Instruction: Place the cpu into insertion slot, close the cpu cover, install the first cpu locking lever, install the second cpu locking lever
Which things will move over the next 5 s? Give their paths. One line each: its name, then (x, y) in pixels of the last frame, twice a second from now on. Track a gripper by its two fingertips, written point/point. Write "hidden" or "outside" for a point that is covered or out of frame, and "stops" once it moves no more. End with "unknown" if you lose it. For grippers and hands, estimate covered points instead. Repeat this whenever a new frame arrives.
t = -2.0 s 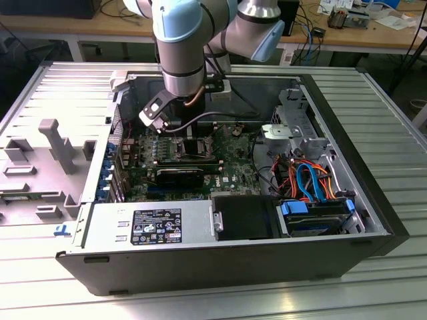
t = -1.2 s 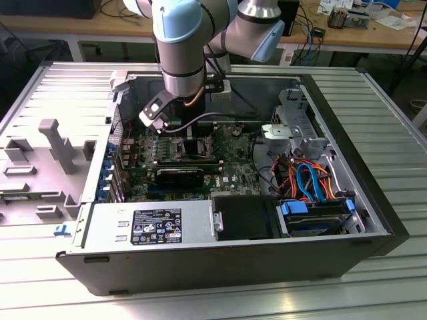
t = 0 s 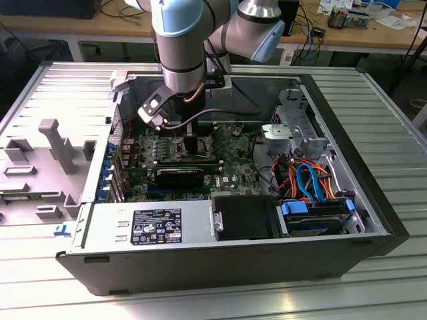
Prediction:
gripper: (193, 153)/(192, 137) (193, 154)/(192, 138) (194, 153)/(193, 137) (194, 150)/(193, 138) (195, 147)/(194, 142) (196, 145)/(196, 144) (196, 146)/(196, 146) (196, 146)/(196, 145) (196, 143)/(196, 143) stops

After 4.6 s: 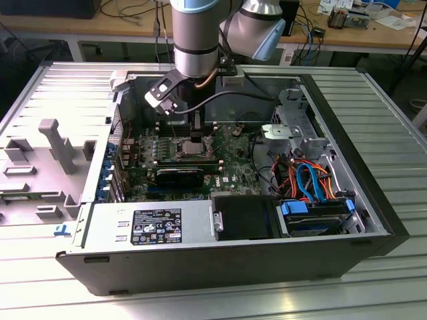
gripper: (196, 141)/(196, 141) (196, 140)/(196, 140) (196, 140)/(196, 140) (196, 140)/(196, 140) (199, 140)/(199, 140) (205, 135)/(204, 135) (210, 134)/(210, 134) (217, 133)/(217, 133) (225, 133)/(225, 132) (231, 132)/(231, 132) (235, 132)/(235, 132)

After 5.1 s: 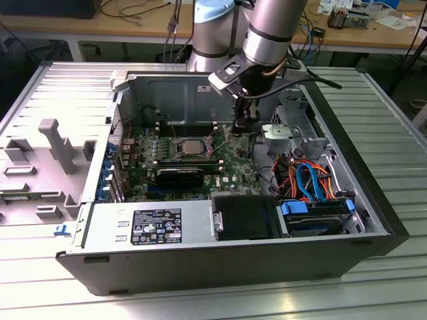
metal CPU socket cover: (217, 139) (217, 139) (216, 138) (216, 138) (214, 138) (212, 137) (210, 137) (208, 137) (199, 143) (193, 147) (193, 147)
gripper: (236, 132)/(236, 132) (237, 134)/(237, 134) (236, 134)/(236, 134) (230, 133)/(230, 133) (225, 133)/(225, 133) (222, 134)/(222, 133) (218, 135)/(218, 135) (216, 136)/(216, 135) (212, 136)/(212, 136) (207, 137)/(207, 137) (201, 139)/(201, 139)

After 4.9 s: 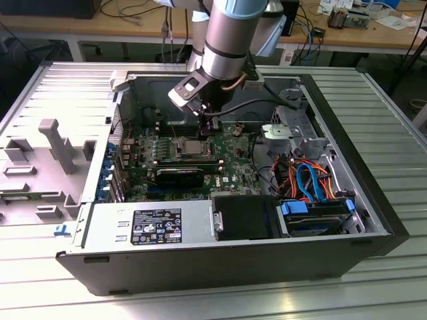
gripper: (203, 138)/(203, 138) (194, 141)/(194, 141) (190, 143)/(190, 143) (187, 145)/(187, 145) (186, 148)/(186, 148) (186, 149)/(186, 149) (187, 145)/(187, 145) (192, 143)/(192, 143) (193, 138)/(193, 138) stops

